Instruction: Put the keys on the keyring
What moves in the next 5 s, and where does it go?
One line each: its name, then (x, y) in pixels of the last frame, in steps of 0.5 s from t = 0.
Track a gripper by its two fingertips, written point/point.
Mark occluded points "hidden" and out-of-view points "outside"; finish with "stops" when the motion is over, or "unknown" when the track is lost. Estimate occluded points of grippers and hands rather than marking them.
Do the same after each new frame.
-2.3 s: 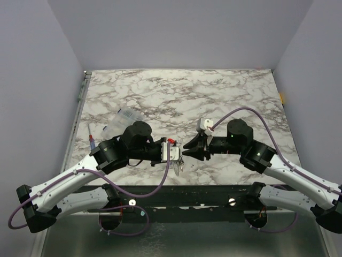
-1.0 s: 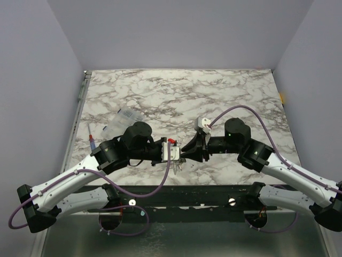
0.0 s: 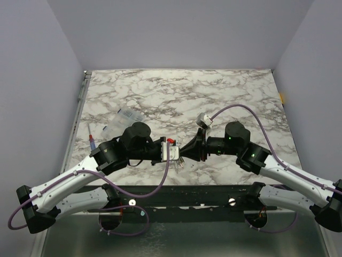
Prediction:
metal keyring plate with tagged keys: (178, 160) (176, 160) (175, 160) (179, 156) (178, 158) (174, 162) (173, 163) (174, 163) (176, 166) (186, 186) (190, 187)
robot's left gripper: (177, 154)/(177, 154) (177, 155)/(177, 155) (176, 152)/(176, 152) (178, 148)/(178, 148) (175, 152)/(175, 152) (173, 157)/(173, 157) (173, 157)/(173, 157) (174, 157)/(174, 157) (174, 156)/(174, 158) (173, 148)/(175, 157) (173, 154)/(176, 160)
robot's right gripper: (179, 153)/(179, 151) (179, 155)/(179, 154) (181, 155)/(181, 155) (184, 153)/(184, 152) (189, 146)/(191, 140) (176, 156)/(176, 150) (175, 160)/(174, 154) (173, 156)/(173, 155) (174, 155)/(174, 155) (175, 152)/(175, 152) (190, 145)/(193, 143)

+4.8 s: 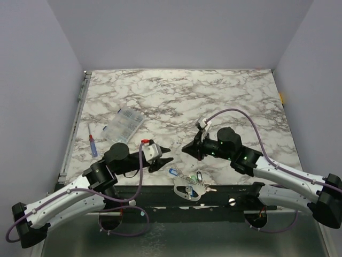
robot's left gripper: (171, 150)/(174, 158) (185, 165)/(189, 169) (201, 167)/(208, 170) (201, 175)/(208, 178) (197, 177)/(202, 178) (196, 179)/(202, 181) (201, 183)/(201, 183) (197, 176)/(197, 176) (195, 170)/(203, 176) (199, 186)/(206, 192) (196, 185)/(201, 189)
robot's right gripper: (183, 148)/(183, 147) (204, 129)/(218, 130) (219, 122)/(235, 126) (219, 123)/(235, 126) (218, 123)/(233, 126) (217, 124)/(232, 126) (217, 123)/(232, 126) (218, 123)/(233, 126) (218, 124)/(233, 127) stops

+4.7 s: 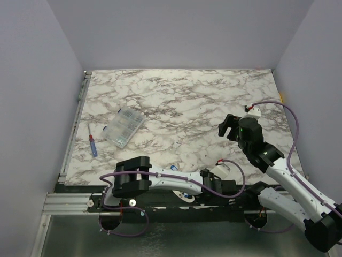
metal keyring plate with tagged keys: (187, 188) (187, 188) (187, 188) (185, 178) hidden (176, 160) (171, 156) (170, 158) (169, 159) stops
robot's left gripper: (196, 186)/(203, 191) (197, 184)/(201, 187) (198, 184)/(200, 186) (193, 180)/(193, 180) (188, 172)/(188, 172) (174, 160)/(174, 160) (170, 157)/(170, 157) (166, 157)/(166, 157) stops
robot's right gripper: (220, 124)/(236, 128) (220, 124)/(235, 128) (219, 125)/(234, 128) (218, 125)/(234, 128) (211, 127)/(225, 127) (202, 141)/(207, 131) (186, 162)/(184, 151) (176, 162)/(174, 153) (171, 167)/(168, 158) stops

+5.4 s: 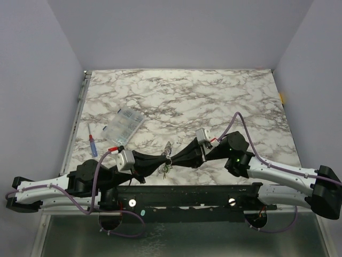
metal keyring plate with tagged keys: (167, 159) (170, 159) (170, 156) (174, 155) (178, 158) (179, 160) (180, 160) (183, 158) (179, 168) (178, 168) (185, 169)
robot's left gripper: (167, 158)/(167, 158) (160, 158)/(160, 158) (157, 152)/(161, 161) (173, 148)/(183, 166) (171, 147)/(180, 166) (181, 150)/(185, 165) (184, 153)/(185, 159) (174, 153)/(176, 157) (169, 147)/(176, 161) (175, 146)/(183, 169) (183, 155)/(189, 174)
robot's right gripper: (167, 160)/(167, 160) (172, 153)/(172, 152) (174, 147)/(174, 147) (177, 147)/(177, 147) (183, 152)/(183, 151) (183, 154)/(183, 154) (186, 155)/(186, 155) (186, 156)/(186, 156) (183, 160)/(183, 160) (184, 161)/(184, 161) (186, 163)/(186, 163)

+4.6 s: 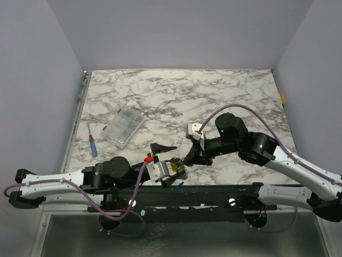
metal keyring plate with tagged keys: (178, 168) (186, 169) (189, 167) (192, 162) (192, 160) (191, 160) (189, 160) (185, 161) (185, 158) (189, 146) (199, 127)
robot's left gripper: (177, 148)/(185, 171) (183, 154)/(189, 174) (191, 159)/(192, 164) (188, 159)/(189, 160) (185, 160)/(185, 161) (185, 161)/(185, 162) (182, 159)/(182, 160) (178, 156)/(179, 159) (166, 147)/(173, 164) (149, 136)/(159, 149) (142, 132)/(153, 144)
robot's right gripper: (184, 161)/(184, 161) (188, 164)/(188, 164) (191, 167)/(191, 167) (194, 167)/(194, 167) (193, 166)/(193, 166) (190, 163)/(190, 163) (189, 165)/(189, 165) (188, 166)/(188, 166) (188, 162)/(188, 162) (191, 143)/(191, 143) (196, 106)/(196, 106)

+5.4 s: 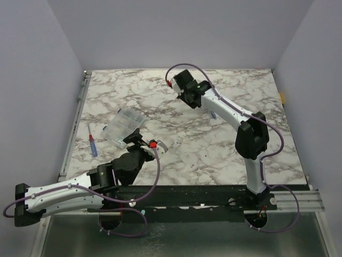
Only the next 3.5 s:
metal keyring plate with tagged keys: (207, 110) (189, 129) stops
robot's left gripper: (139, 129)/(152, 140) (140, 129)/(153, 140) (140, 129)/(153, 140) (138, 127)/(154, 141) (127, 124)/(147, 133) (113, 118)/(133, 119) (98, 113)/(119, 107) (99, 114)/(120, 109)
robot's right gripper: (195, 103)/(195, 103) (190, 137)/(190, 137) (186, 144)/(194, 138) (194, 122)/(211, 115) (210, 97)/(231, 95) (224, 103)/(245, 101) (219, 106)/(240, 104) (215, 107)/(234, 104)

